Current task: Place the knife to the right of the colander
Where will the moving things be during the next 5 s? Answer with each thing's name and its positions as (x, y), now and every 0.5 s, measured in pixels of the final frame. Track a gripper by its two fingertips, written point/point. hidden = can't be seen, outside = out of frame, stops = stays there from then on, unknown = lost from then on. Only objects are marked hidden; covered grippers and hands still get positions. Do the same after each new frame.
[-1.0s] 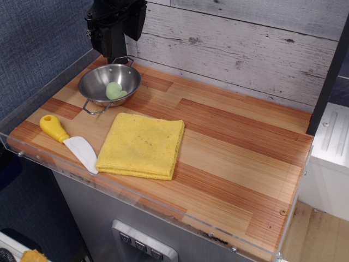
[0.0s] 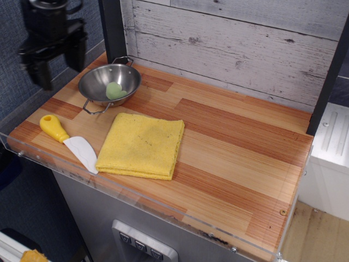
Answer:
toy knife with yellow handle and white blade: (70, 143) (70, 143) (70, 143) (69, 143) (64, 143) (64, 143) (65, 141) (64, 129) (59, 73) (111, 55) (181, 62)
black robot gripper: (47, 89)/(78, 71) (27, 103)/(61, 84) (19, 121)/(56, 103) (19, 137)/(54, 119) (22, 140)/(56, 124) (28, 138)/(55, 126) (31, 136)/(52, 126) (28, 126)/(49, 115) (16, 74)/(36, 63) (69, 55)/(89, 43) (138, 59)/(157, 48)

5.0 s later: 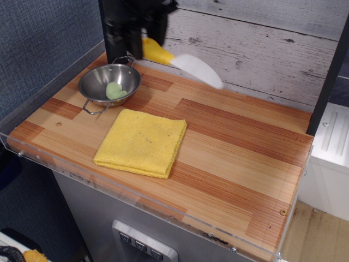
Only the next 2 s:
toy knife with yellow handle and white blade: (181, 62) (227, 100) (244, 120) stops
black robot gripper: (138, 59)/(157, 48) (188, 92)/(207, 82) (207, 110)/(225, 101) (205, 114)/(229, 102) (200, 116)/(227, 104)

